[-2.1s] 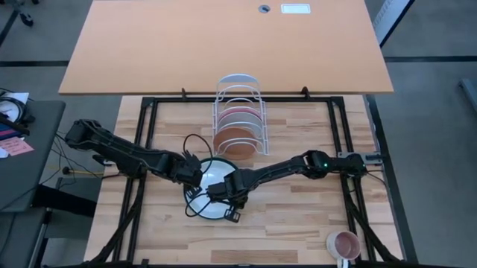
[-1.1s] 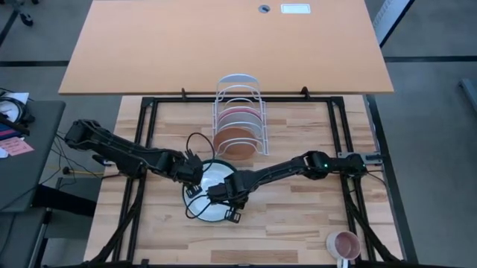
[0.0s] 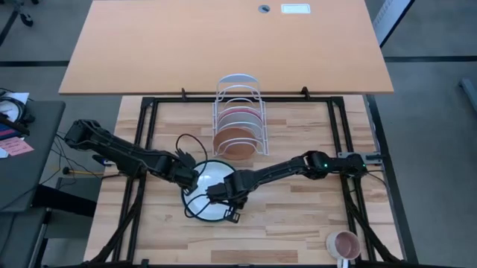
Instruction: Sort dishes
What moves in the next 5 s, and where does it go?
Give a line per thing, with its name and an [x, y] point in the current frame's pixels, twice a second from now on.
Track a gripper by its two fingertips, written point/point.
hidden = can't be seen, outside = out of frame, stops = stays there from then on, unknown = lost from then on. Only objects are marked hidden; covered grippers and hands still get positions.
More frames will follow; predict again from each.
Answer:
white plate: [212, 191] [214, 194] [217, 197] [219, 197] [221, 196] [224, 195] stops
green plate: [212, 191] [214, 194] [217, 196] [219, 196] [220, 196] [223, 194] [223, 195] [223, 195] stops
robot's left gripper: [184, 174]/[187, 177] [186, 177]/[188, 181] [189, 181]/[191, 185] [189, 182]/[191, 186] [191, 183]/[192, 188] [194, 186]/[196, 191] [194, 188]/[195, 192] [194, 189]/[195, 193] [194, 189]/[195, 193] [195, 187]/[196, 191] [197, 193]/[195, 198]
robot's right gripper: [238, 203]/[238, 203] [238, 203]/[238, 203] [235, 203]/[235, 203] [243, 196]/[243, 196] [246, 191]/[248, 188] [248, 189]/[250, 186] [250, 188]/[253, 186] [250, 189]/[252, 186] [249, 191]/[252, 188] [248, 193]/[253, 188] [246, 193]/[250, 187]

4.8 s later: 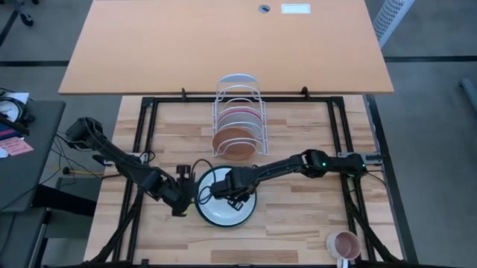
robot's left gripper: [195, 189]/[195, 194] [197, 195]/[195, 200] [194, 183]/[192, 190] [194, 189]/[192, 196] [197, 192]/[194, 199] [197, 195]/[195, 201] [197, 195]/[195, 201] [197, 195]/[195, 202] [200, 197]/[198, 204] stops
robot's right gripper: [247, 194]/[252, 187] [244, 194]/[248, 188] [243, 196]/[248, 190] [253, 201]/[255, 199] [256, 198]/[257, 197] [257, 198]/[257, 198] [257, 198]/[257, 198] [272, 163]/[272, 163] [268, 181]/[268, 180] [256, 193]/[256, 193] [261, 205]/[261, 205]

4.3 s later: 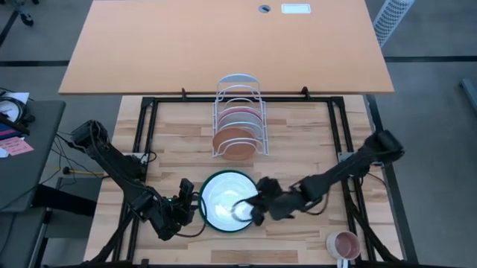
robot's left gripper: [201, 200]/[199, 206] [201, 200]/[199, 206] [202, 198]/[200, 205] [203, 197]/[201, 204] [203, 198]/[200, 204] [206, 203]/[201, 207] [208, 202]/[204, 206] [209, 201]/[204, 205] [209, 202]/[204, 205] [214, 203]/[208, 204] [216, 206]/[211, 207]
robot's right gripper: [246, 201]/[246, 201] [260, 201]/[260, 201] stops

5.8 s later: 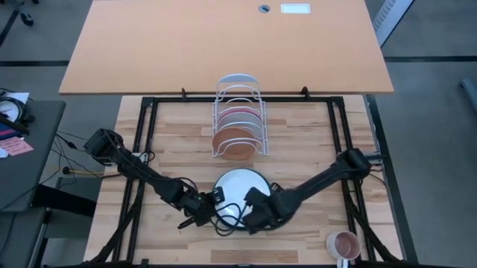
white plate: [241, 198] [241, 197] [239, 199] [240, 194] [241, 195] [241, 196] [242, 198] [242, 199] [241, 198] [244, 188] [265, 155]
robot's left gripper: [217, 204]/[216, 204] [216, 204]/[216, 204] [215, 205]/[215, 205] [215, 202]/[215, 202] [216, 202]/[216, 202] [215, 203]/[215, 203] [215, 201]/[215, 201] [215, 200]/[215, 200] [216, 201]/[215, 201] [213, 184]/[211, 187] [191, 152]/[196, 162]
robot's right gripper: [257, 205]/[257, 205] [261, 208]/[261, 208] [276, 192]/[276, 191] [289, 157]/[290, 156] [271, 186]/[275, 181] [260, 188]/[266, 181] [258, 192]/[263, 185] [259, 192]/[262, 188] [261, 188]/[261, 188] [265, 176]/[265, 176] [289, 138]/[289, 138]

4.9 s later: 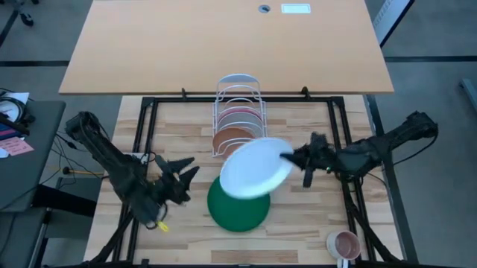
white plate: [256, 168] [300, 102] [344, 36] [328, 51] [298, 87] [275, 115] [284, 138] [294, 164] [302, 178] [309, 192] [315, 203]
robot's left gripper: [194, 158]/[199, 166] [195, 150]/[197, 162] [210, 136]/[212, 149] [201, 123]/[202, 136] stops
robot's right gripper: [283, 151]/[283, 150] [338, 77]/[338, 77] [395, 22]/[395, 22] [315, 98]/[315, 97] [312, 86]/[312, 86] [298, 96]/[298, 95] [302, 104]/[302, 104] [311, 139]/[311, 139] [335, 172]/[335, 172] [330, 185]/[330, 185] [326, 185]/[326, 185]

